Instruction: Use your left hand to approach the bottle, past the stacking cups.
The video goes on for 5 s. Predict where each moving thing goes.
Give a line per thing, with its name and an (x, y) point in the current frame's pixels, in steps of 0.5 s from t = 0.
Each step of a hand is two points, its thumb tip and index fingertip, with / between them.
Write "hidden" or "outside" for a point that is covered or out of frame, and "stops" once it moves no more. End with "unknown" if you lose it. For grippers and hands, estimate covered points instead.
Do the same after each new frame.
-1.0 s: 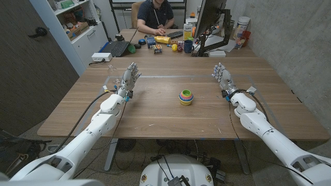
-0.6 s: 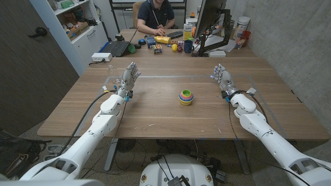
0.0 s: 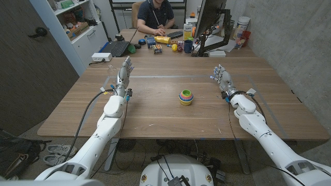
left robot hand: (134, 67)/(129, 57) (121, 55)/(118, 50) (117, 50)/(115, 41) (110, 45)/(104, 35) (104, 42)/(95, 30) (103, 44)/(93, 33) (107, 50)/(98, 40) (113, 58)/(105, 48) (118, 64)/(111, 56) (120, 68)/(114, 61) (121, 69)/(115, 62)

